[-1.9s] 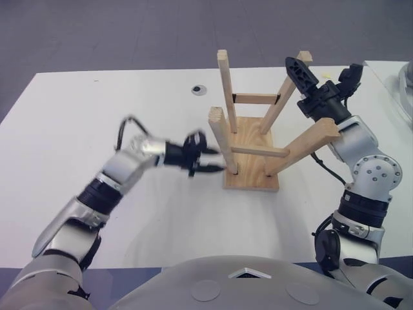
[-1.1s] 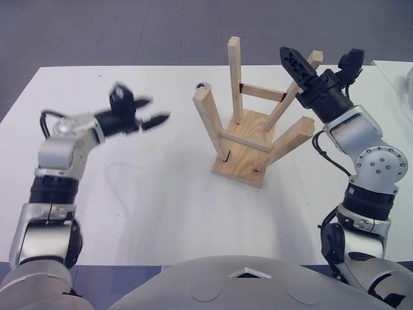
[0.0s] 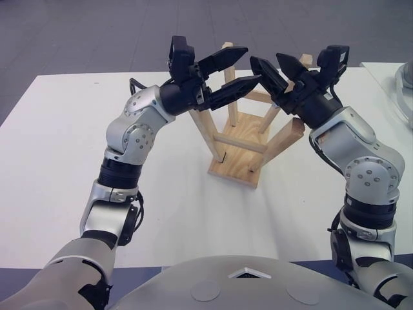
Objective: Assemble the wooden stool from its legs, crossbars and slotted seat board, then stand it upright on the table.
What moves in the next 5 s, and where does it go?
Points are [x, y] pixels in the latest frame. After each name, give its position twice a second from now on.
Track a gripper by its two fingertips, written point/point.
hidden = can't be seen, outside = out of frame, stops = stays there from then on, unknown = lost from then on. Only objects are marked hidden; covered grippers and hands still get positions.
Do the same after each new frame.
wooden stool: [244, 123] [250, 127] [252, 130] [252, 131] [246, 123] [245, 120] [241, 115] [236, 115] [233, 118] [234, 116] [235, 114]
left gripper: [248, 49]/[262, 77] outside outside [253, 54]/[264, 76] [235, 42]/[255, 53] [148, 75]/[177, 75] [153, 129]/[181, 132] [204, 141]/[226, 155] [219, 143]/[239, 160] [234, 154]/[253, 170] [250, 151]/[268, 167]
right gripper: [251, 57]/[276, 53] [249, 43]/[276, 45] [255, 58]/[278, 63] [260, 67]/[281, 75] [265, 48]/[288, 57] [314, 78]/[345, 88] [312, 101]/[344, 104] [284, 99]/[311, 97] [291, 89]/[319, 91] [311, 76]/[340, 80] [309, 76]/[337, 80]

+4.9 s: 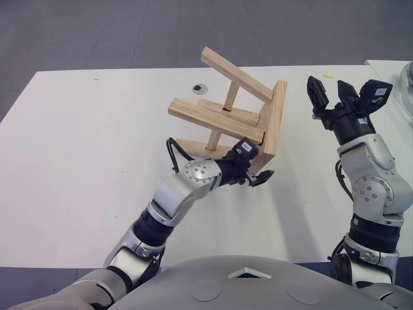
wooden stool: [237, 118] [228, 100] [210, 107] [226, 124] [238, 138] [239, 135] [239, 133] [242, 112] [249, 66] [274, 46] [280, 45]
left gripper: [256, 154]/[274, 171] [226, 139]/[241, 150] [189, 144]/[198, 152] [188, 157]/[195, 169] [188, 167]/[192, 181] [188, 163]/[192, 177] [187, 159]/[192, 172] [188, 122]/[194, 130] [192, 34]/[197, 31] outside outside
right gripper: [310, 76]/[338, 80] [304, 77]/[332, 81] [310, 77]/[338, 81] [304, 103]/[324, 93] [297, 127]/[311, 107] [288, 144]/[299, 125] [278, 161]/[288, 144] [271, 138]/[281, 127] [269, 55]/[279, 58] [283, 39]/[290, 46] [319, 9]/[318, 25]

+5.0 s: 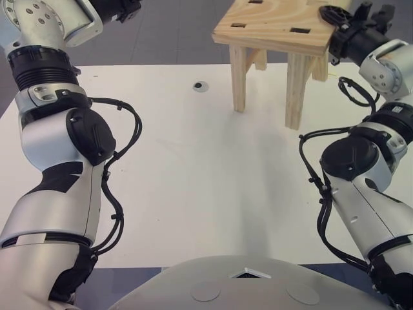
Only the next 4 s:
wooden stool: [280, 45] [233, 71] [241, 65] [250, 60] [259, 60] stops
left gripper: outside [168, 0]/[172, 0] [168, 6]/[171, 3] [169, 12]/[172, 7] [168, 36]/[173, 36] [173, 53]/[179, 58] [185, 48]/[191, 50] [180, 54]/[187, 55] [176, 59]/[185, 59]
right gripper: [319, 9]/[318, 25] [275, 58]/[279, 70] [281, 48]/[283, 62] [288, 40]/[287, 56] [297, 67]/[298, 81] [296, 98]/[300, 109] [281, 100]/[286, 110] [272, 96]/[285, 100] [265, 92]/[283, 92]

